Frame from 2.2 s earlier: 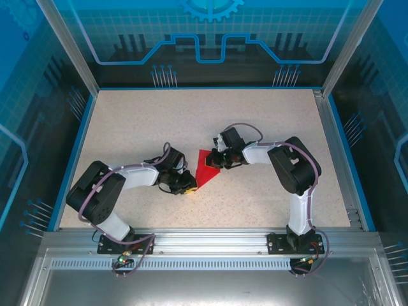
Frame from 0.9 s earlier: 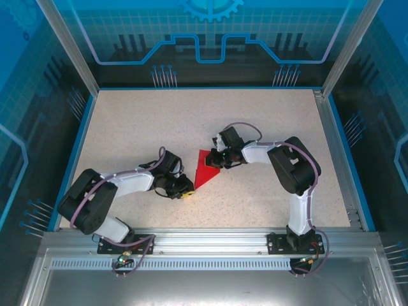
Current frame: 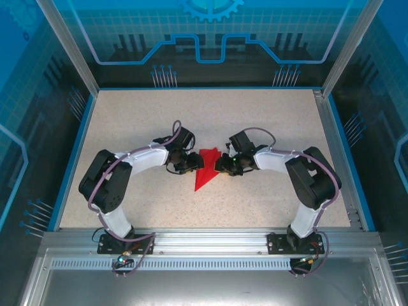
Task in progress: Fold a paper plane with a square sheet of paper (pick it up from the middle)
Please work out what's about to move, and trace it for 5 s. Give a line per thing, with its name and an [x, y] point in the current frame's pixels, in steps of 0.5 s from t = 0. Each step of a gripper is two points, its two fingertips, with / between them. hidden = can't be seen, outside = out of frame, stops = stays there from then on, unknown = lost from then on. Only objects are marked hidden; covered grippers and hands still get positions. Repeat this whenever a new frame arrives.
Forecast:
robot's right gripper: [216, 169]/[221, 171] [217, 171]/[221, 173] [214, 169]/[219, 172] [208, 162]/[213, 166] [205, 161]/[211, 165] [205, 161]/[209, 164] [204, 160]/[208, 162] [204, 160]/[208, 162] [205, 162]/[205, 163] stops

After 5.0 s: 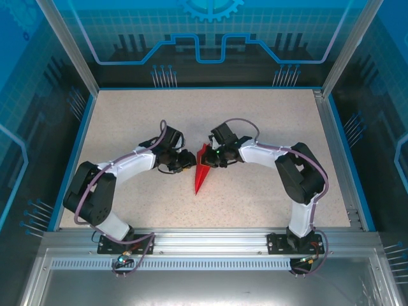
red folded paper: [203, 166] [211, 162] [221, 164] [213, 171] [206, 176] [206, 176] [206, 176] [207, 176] stops
robot's left gripper: [190, 167]/[195, 165] [182, 160]/[187, 158] [171, 159]/[177, 155] [154, 169]/[162, 164] [160, 171]/[170, 165] [177, 178]/[186, 171] [180, 175]/[189, 168] [181, 177]/[190, 170] [188, 174]/[197, 167] [192, 173]/[200, 166] [194, 171]/[202, 165]
robot's right gripper: [202, 163]/[203, 163] [210, 160]/[210, 160] [228, 157]/[228, 157] [212, 169]/[216, 167] [195, 167]/[212, 162] [222, 173]/[225, 173] [215, 178]/[216, 178] stops

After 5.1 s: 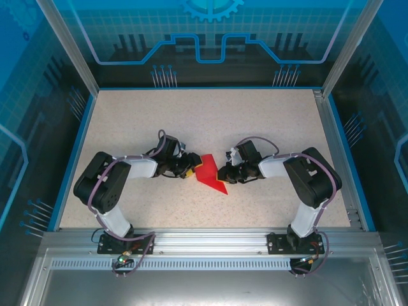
robot's left gripper: [195, 171]/[202, 164] [198, 168]/[202, 164] [200, 165]/[200, 164] [200, 164]/[200, 164] [200, 162]/[201, 162] [201, 163]/[201, 163] [201, 163]/[202, 162] [197, 167]/[203, 161] [192, 163]/[200, 156] [190, 167]/[200, 159] [195, 165]/[199, 161]
robot's right gripper: [217, 179]/[218, 180] [216, 179]/[218, 179] [219, 172]/[224, 173] [219, 177]/[229, 173] [212, 190]/[219, 180] [213, 185]/[218, 178] [215, 183]/[217, 179] stops

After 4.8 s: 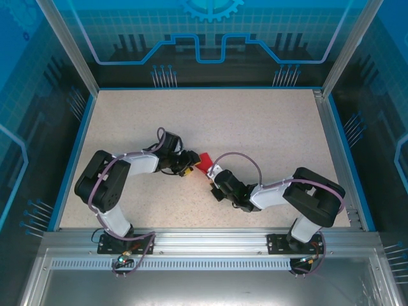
robot's left gripper: [192, 169]/[199, 163] [197, 163]/[198, 162] [197, 163]/[198, 162] [197, 162]/[197, 162] [190, 164]/[197, 158] [179, 164]/[188, 158] [183, 165]/[194, 156] [192, 165]/[200, 155] [195, 163]/[195, 163] stops
robot's right gripper: [214, 181]/[215, 181] [214, 181]/[216, 180] [215, 182]/[217, 179] [216, 180]/[216, 180] [213, 180]/[213, 180] [214, 181]/[214, 181] [212, 179]/[213, 179] [209, 181]/[209, 181] [209, 182]/[211, 181] stops

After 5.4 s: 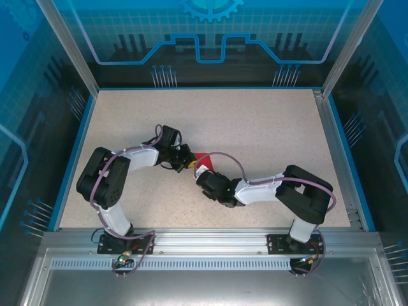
robot's left gripper: [196, 162]/[196, 162] [193, 165]/[198, 160] [185, 160]/[192, 153] [184, 164]/[194, 155] [193, 164]/[198, 159] [195, 163]/[195, 163] [194, 164]/[196, 163] [188, 162]/[195, 155] [183, 165]/[191, 159] [187, 168]/[197, 160] [192, 168]/[198, 163]

